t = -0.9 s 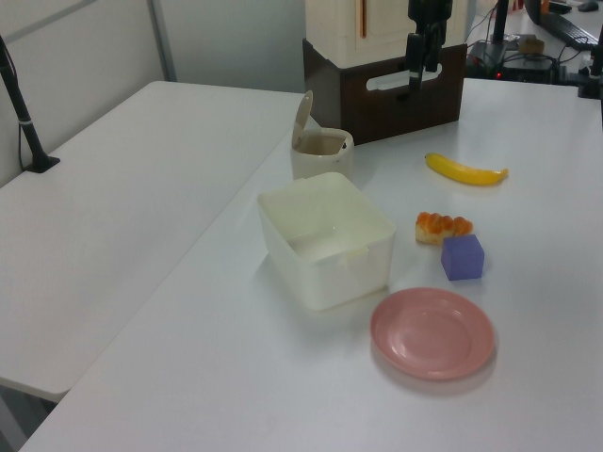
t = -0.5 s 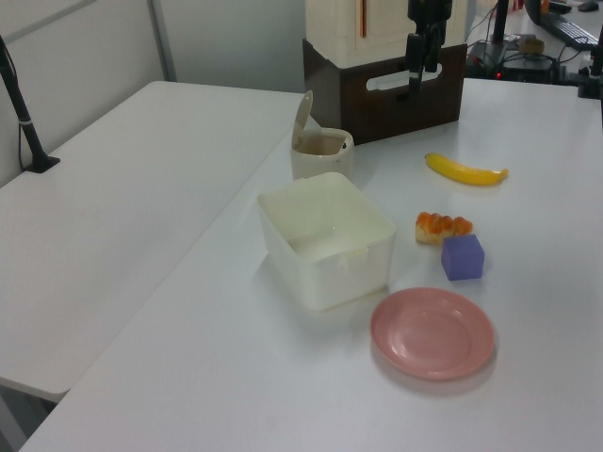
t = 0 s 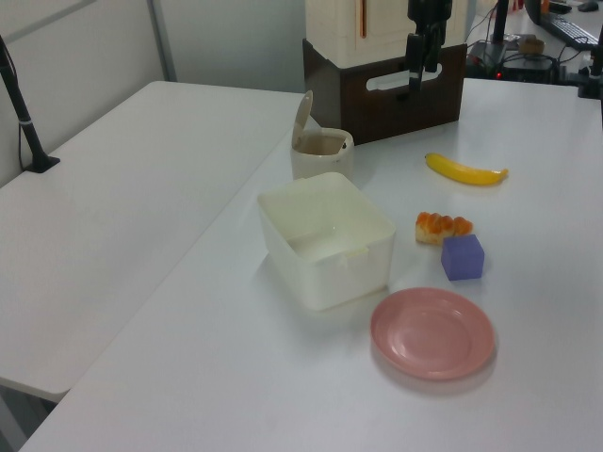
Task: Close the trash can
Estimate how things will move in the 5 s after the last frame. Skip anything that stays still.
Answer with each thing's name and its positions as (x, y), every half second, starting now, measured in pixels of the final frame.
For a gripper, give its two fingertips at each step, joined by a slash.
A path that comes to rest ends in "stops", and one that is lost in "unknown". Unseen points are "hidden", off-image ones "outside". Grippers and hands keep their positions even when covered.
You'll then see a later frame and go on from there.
cream trash can lid: (302, 119) (302, 119) (302, 119) (302, 119) (302, 119) (302, 119) (302, 119) (304, 120) (311, 125) (319, 140) (320, 143)
gripper: (430, 73)/(414, 89) (430, 73)/(414, 89) (430, 73)/(414, 89) (431, 84)/(423, 94) (405, 98)/(405, 98) (333, 103)/(333, 104) (299, 71)/(299, 71) (297, 92)/(296, 92) (310, 116)/(309, 116) (317, 141)/(317, 141) (317, 142)/(316, 142)

